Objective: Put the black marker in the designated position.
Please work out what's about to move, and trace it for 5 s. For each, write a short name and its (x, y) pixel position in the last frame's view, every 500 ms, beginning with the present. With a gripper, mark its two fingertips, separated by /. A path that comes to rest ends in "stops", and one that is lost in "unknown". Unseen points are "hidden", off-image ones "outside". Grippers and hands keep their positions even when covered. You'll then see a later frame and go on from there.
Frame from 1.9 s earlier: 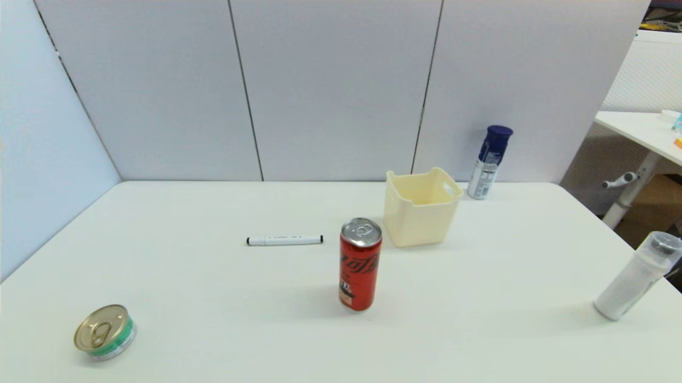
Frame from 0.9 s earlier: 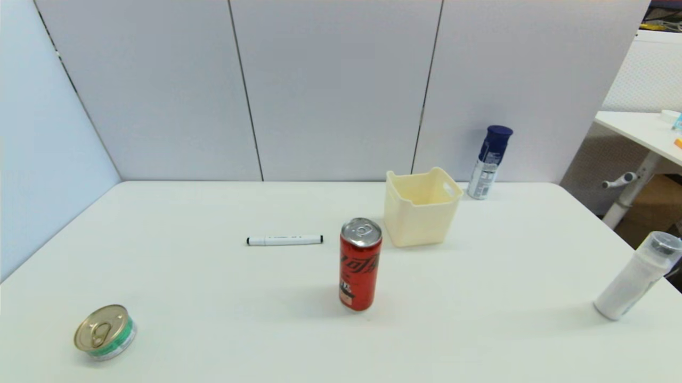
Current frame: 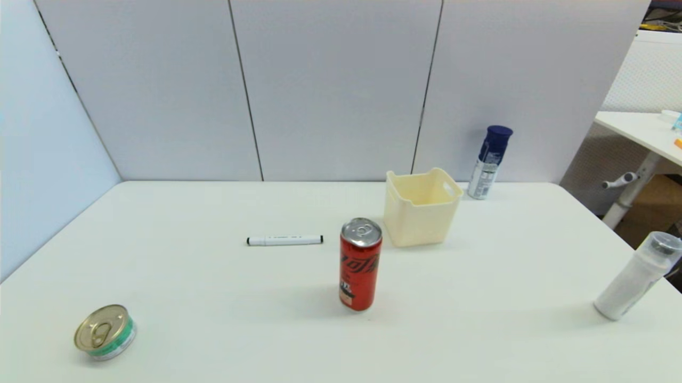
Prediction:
robot's left gripper: outside outside/(77, 288) (142, 180)/(186, 206) (234, 189)/(260, 213) (272, 203)/(293, 229) (282, 213)/(298, 240) (282, 218)/(295, 247) (283, 220)/(294, 251) (283, 222)/(294, 252) (283, 222)/(295, 252) (286, 232)/(291, 246)

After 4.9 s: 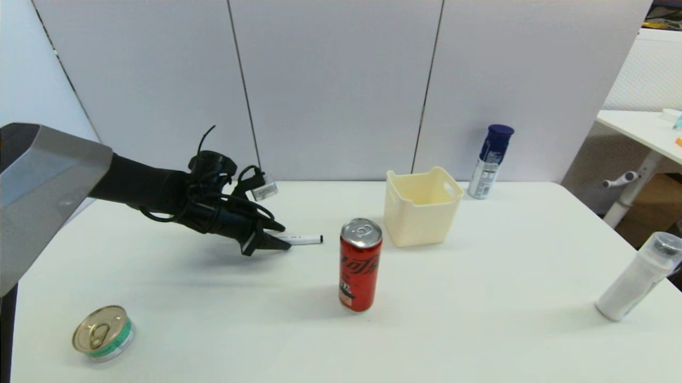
white marker with black ends: (285, 240) (285, 228) (302, 176) (326, 177) (342, 185) (353, 179) (366, 173) (372, 175) (377, 178) (379, 181) (380, 190)
robot's left gripper: (286, 231)/(291, 247) (288, 231)/(289, 235) (305, 172)/(306, 176) (334, 176)/(336, 180) (346, 185)/(347, 189) (357, 176)/(359, 180) (371, 169)/(374, 172) (381, 174)/(383, 177) (382, 177)/(384, 181) stops

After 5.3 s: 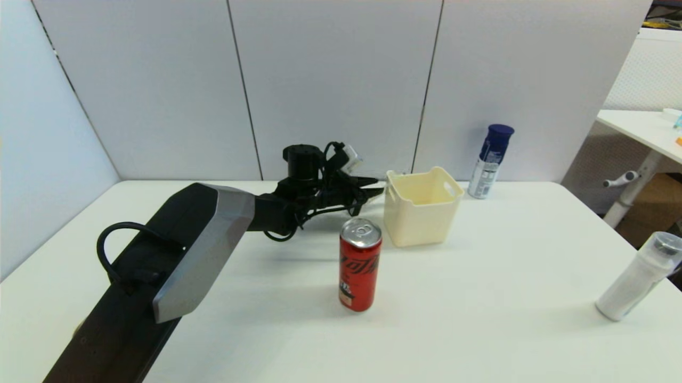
robot's left gripper: (381, 180)/(386, 187) (367, 167)/(382, 187) (324, 139)/(343, 163) (278, 118)/(302, 146) (165, 166)/(201, 213) (81, 286)/(127, 358) (29, 332)/outside (17, 369)/outside outside outside outside

